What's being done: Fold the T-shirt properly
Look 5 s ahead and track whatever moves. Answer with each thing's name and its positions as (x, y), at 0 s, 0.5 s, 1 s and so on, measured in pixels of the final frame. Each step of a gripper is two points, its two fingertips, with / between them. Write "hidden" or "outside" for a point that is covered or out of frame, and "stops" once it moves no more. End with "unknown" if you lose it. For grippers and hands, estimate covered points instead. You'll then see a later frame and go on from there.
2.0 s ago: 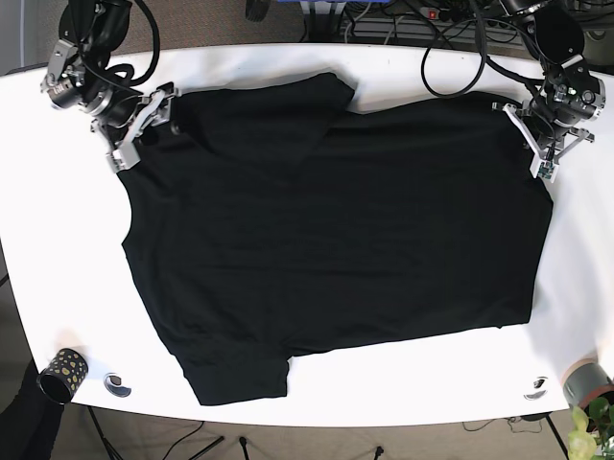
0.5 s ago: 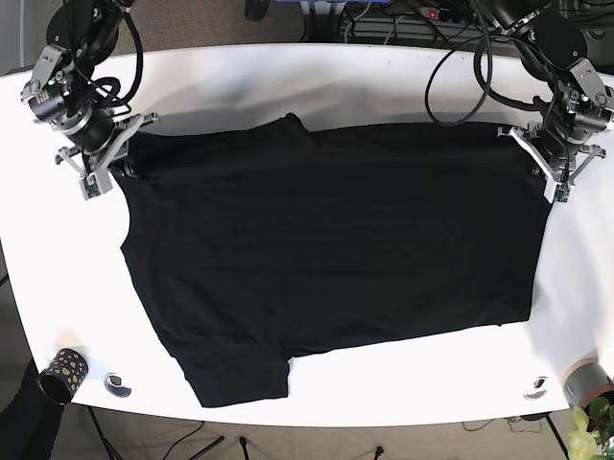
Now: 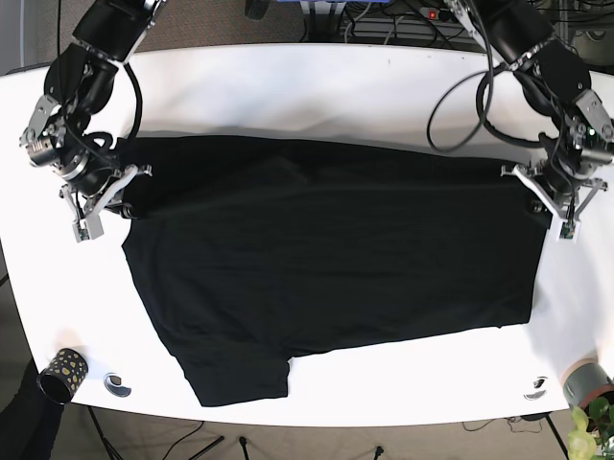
black T-shirt: (317, 253) (315, 258) (312, 259) (310, 261) (310, 261) (310, 261) (311, 261) (312, 255) (315, 234) (327, 194) (340, 173)
robot's left gripper: (539, 213)/(537, 212) (529, 238)/(527, 238) (551, 243)/(531, 247) (567, 249)/(543, 257) (535, 235)/(508, 232) (538, 247)/(510, 241) (546, 225)/(520, 220) (534, 217)/(532, 216) (547, 179)/(544, 179) (568, 131)/(566, 130) (588, 125)/(569, 121)
robot's right gripper: (135, 214)/(133, 214) (147, 234)/(146, 234) (137, 237)/(135, 238) (143, 240)/(120, 243) (114, 194)/(79, 193) (130, 178)/(99, 173) (145, 181)/(127, 180) (142, 181)/(139, 180) (138, 149)/(135, 149) (138, 111)/(134, 112) (149, 99)/(119, 102)

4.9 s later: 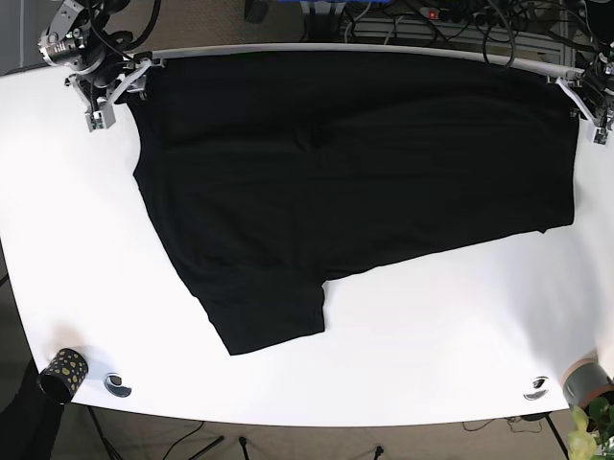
robot's left gripper: (581, 118)/(571, 115) (600, 166)/(576, 161) (598, 217)/(573, 215) (579, 227)/(555, 223) (586, 228)/(561, 224) (603, 243)/(576, 248) (582, 247)/(550, 257) (564, 245)/(530, 248) (550, 232)/(536, 230) (550, 241)/(548, 241) (560, 253)/(540, 246)
robot's right gripper: (147, 96)/(125, 99) (131, 146)/(100, 150) (136, 208)/(108, 211) (169, 262)/(144, 264) (203, 267)/(178, 269) (203, 269)/(199, 269) stops

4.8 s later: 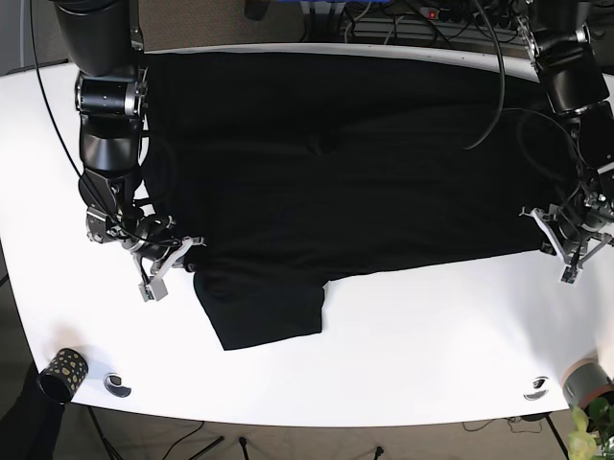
black T-shirt: (347, 177) (346, 177) (345, 176) (345, 176) (348, 183) (352, 194) (355, 203) (355, 203) (354, 200) (354, 193) (357, 174)
robot's left gripper: (549, 254)/(546, 253) (595, 254)/(557, 250) (579, 257)/(546, 259) (572, 255)/(542, 262) (552, 250)/(541, 252) (553, 256)/(551, 256) (572, 293)/(571, 292) (573, 295)/(571, 295) (562, 290)/(561, 290) (560, 281)/(558, 281) (569, 247)/(567, 247)
robot's right gripper: (202, 267)/(200, 267) (203, 267)/(201, 267) (202, 267)/(200, 267) (203, 267)/(201, 267) (203, 267)/(201, 268) (203, 267)/(201, 267) (192, 300)/(190, 300) (193, 291)/(191, 291) (201, 287)/(199, 287) (194, 271)/(192, 272) (184, 230)/(181, 231)

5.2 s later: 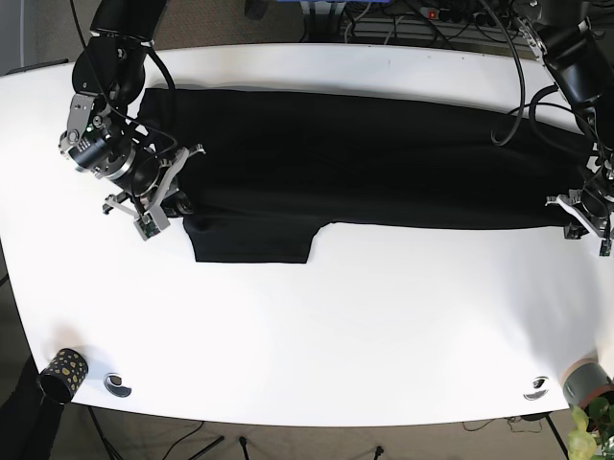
black T-shirt: (358, 167) (353, 157) (353, 157) (353, 157) (353, 156) (353, 155) (354, 153) (359, 151) (357, 156) (358, 172) (358, 184)
robot's left gripper: (572, 238)/(570, 238) (573, 214)/(568, 213) (588, 237)/(557, 229) (562, 211)/(530, 201) (563, 179)/(532, 169) (562, 179)/(532, 170) (561, 180)/(530, 170) (560, 180)/(530, 172) (559, 204)/(528, 195) (551, 187)/(522, 181) (570, 198)/(541, 198)
robot's right gripper: (186, 208)/(184, 209) (190, 163)/(182, 166) (195, 195)/(155, 209) (210, 233)/(177, 236) (237, 231)/(204, 236) (222, 234)/(222, 234) (189, 206)/(189, 206) (185, 166)/(161, 170) (208, 162)/(172, 178) (232, 153)/(206, 163) (212, 193)/(187, 201)

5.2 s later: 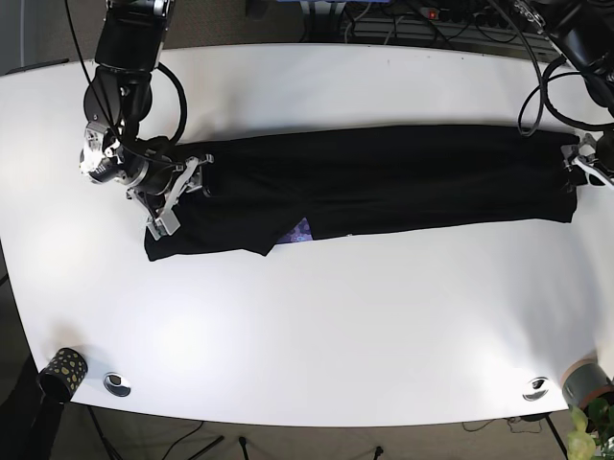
black T-shirt: (359, 187) (360, 188) (364, 186) (367, 183) (371, 181) (371, 181) (371, 181) (369, 182) (357, 184) (344, 186) (325, 187)
robot's left gripper: (591, 188)/(559, 192) (577, 174)/(546, 180) (582, 173)/(550, 178) (600, 167)/(567, 170) (601, 163)/(567, 164) outside/(600, 174) (606, 157)/(575, 162) (590, 163)/(564, 167) (579, 166)/(573, 166) (498, 195)/(491, 192) (426, 199)/(420, 197)

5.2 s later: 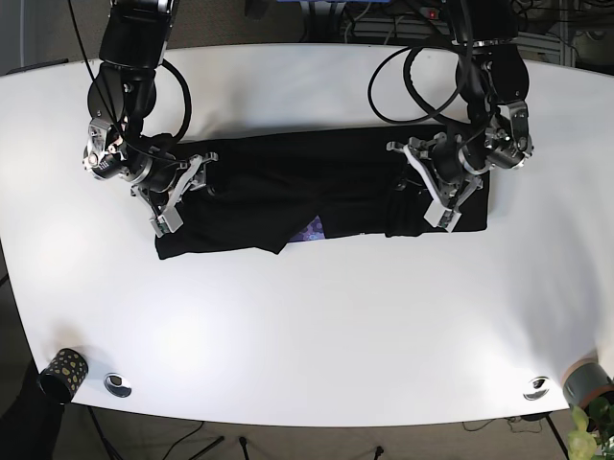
black T-shirt: (318, 188) (318, 188) (316, 188) (316, 188) (317, 187) (291, 196) (270, 208) (287, 204) (304, 204) (311, 202) (313, 200)
robot's left gripper: (408, 197)/(393, 191) (391, 232)/(355, 214) (474, 235)/(436, 223) (472, 190)/(466, 188) (471, 183)/(466, 181) (440, 185)/(435, 183) (372, 190)/(367, 187) (363, 189)/(359, 187) stops
robot's right gripper: (218, 190)/(194, 199) (218, 191)/(194, 199) (160, 236)/(138, 234) (153, 211)/(136, 204) (195, 211)/(180, 204) (183, 206)/(181, 206) (151, 248)/(148, 249) (231, 232)/(229, 233) (297, 240)/(295, 241) (329, 221)/(327, 222) (330, 210)/(322, 216)

